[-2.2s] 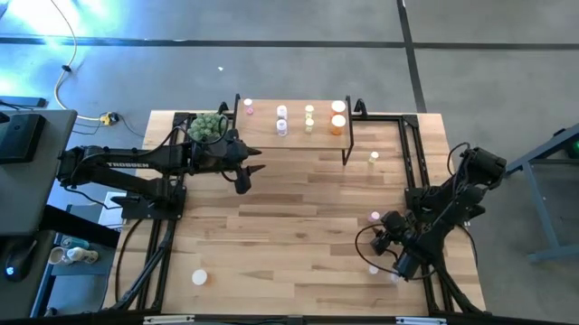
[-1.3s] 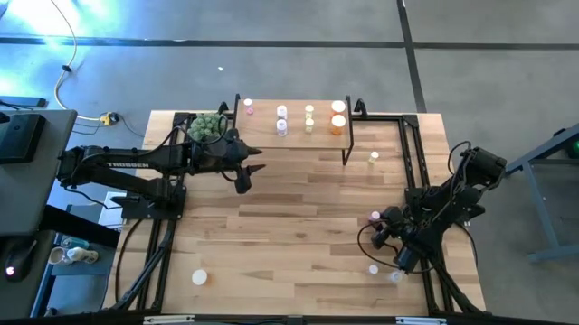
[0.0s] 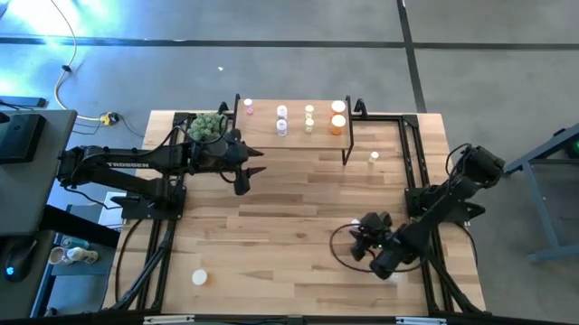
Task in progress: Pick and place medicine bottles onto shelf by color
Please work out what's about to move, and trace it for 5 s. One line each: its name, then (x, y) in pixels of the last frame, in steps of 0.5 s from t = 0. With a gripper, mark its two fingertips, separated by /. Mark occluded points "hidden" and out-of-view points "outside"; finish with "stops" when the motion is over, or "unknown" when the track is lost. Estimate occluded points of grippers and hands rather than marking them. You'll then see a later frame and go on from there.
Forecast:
pink bottle with white cap: (355, 224) (332, 207) (312, 192) (307, 181) (306, 176) (304, 175) (303, 175) (302, 175) (301, 166) (289, 143) (267, 129)
robot's left gripper: (264, 155)/(266, 167) (267, 168)/(267, 180) (283, 170)/(283, 183) (297, 168)/(297, 181) (303, 169)/(303, 181) (304, 165)/(304, 177) (304, 169)/(304, 176) (304, 170)/(304, 176) (303, 164)/(303, 170) (292, 138)/(294, 144) (271, 125)/(274, 130)
robot's right gripper: (350, 230)/(353, 227) (322, 219)/(325, 214) (308, 198)/(310, 194) (303, 185)/(306, 181) (300, 181)/(303, 177) (298, 181)/(300, 177) (297, 181)/(300, 177) (297, 182)/(300, 178) (299, 186)/(304, 176) (306, 182)/(311, 173) (309, 184)/(314, 174)

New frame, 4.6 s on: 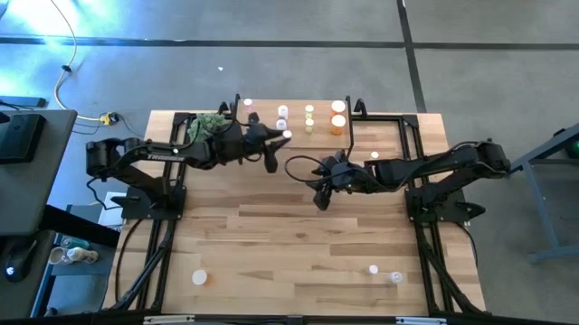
pink bottle with white cap: (287, 137) (262, 127) (249, 119) stops
robot's left gripper: (288, 133)/(290, 138) (263, 123)/(267, 127) (248, 114)/(253, 117) (240, 118)/(246, 119) (246, 117)/(252, 118) (247, 115)/(252, 116) (247, 115)/(253, 116) (246, 116)/(255, 118) stops

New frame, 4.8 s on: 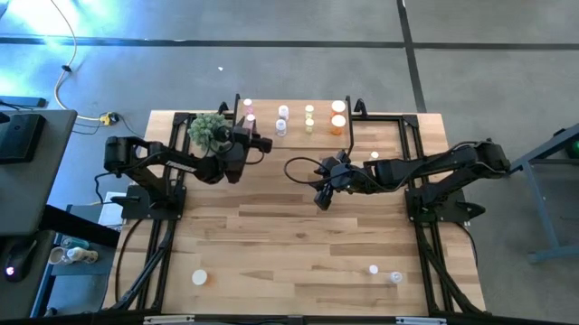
robot's left gripper: (245, 117)/(254, 120) (244, 118)/(253, 120) (245, 116)/(254, 118) (246, 104)/(254, 107) (255, 116)/(255, 116) (259, 120)/(259, 120) (261, 104)/(261, 104) (266, 117)/(267, 117) (263, 121)/(263, 122) (262, 124)/(263, 124) (255, 121)/(255, 121)

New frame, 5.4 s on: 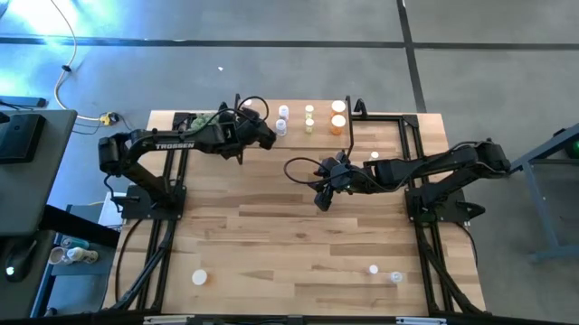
robot's left gripper: (254, 121)/(254, 121) (253, 120)/(253, 120) (258, 117)/(258, 117) (258, 125)/(259, 126) (260, 150)/(260, 150) (255, 166)/(255, 166) (251, 165)/(251, 165) (250, 159)/(250, 160) stops
robot's right gripper: (308, 184)/(314, 174) (308, 184)/(314, 174) (308, 184)/(314, 174) (315, 174)/(321, 164) (333, 143)/(342, 133) (370, 137)/(381, 131) (379, 155)/(390, 153) (376, 169)/(387, 168) (370, 166)/(380, 164) (376, 154)/(387, 154) (377, 146)/(385, 153)

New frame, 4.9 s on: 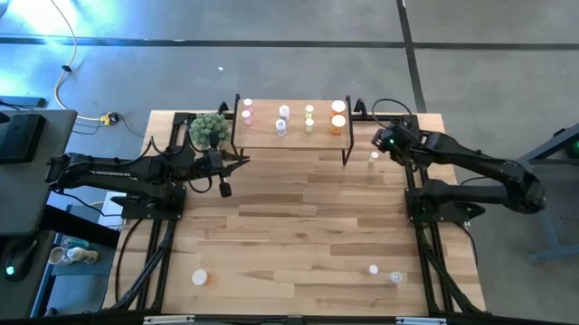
robot's right gripper: (381, 147)/(389, 153) (374, 149)/(383, 156) (372, 151)/(381, 157) (371, 152)/(380, 158) (370, 154)/(379, 159) (373, 155)/(379, 158) (375, 154)/(381, 156) (377, 130)/(383, 132) (380, 97)/(385, 99) (365, 82)/(371, 84) (335, 93)/(341, 94)

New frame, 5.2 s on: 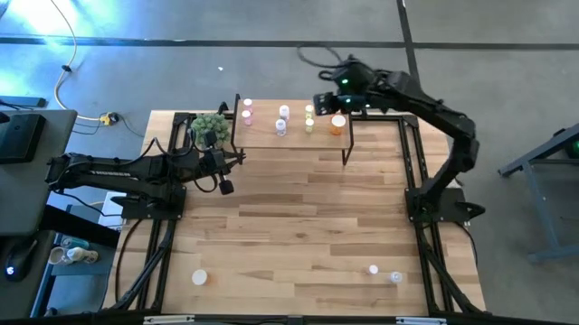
robot's right gripper: (323, 105)/(329, 104) (311, 130)/(316, 129) (308, 137)/(314, 135) (307, 137)/(313, 135) (306, 135)/(314, 132) (302, 134)/(311, 131) (306, 136)/(315, 133) (306, 139)/(314, 136) (309, 135)/(317, 132) stops

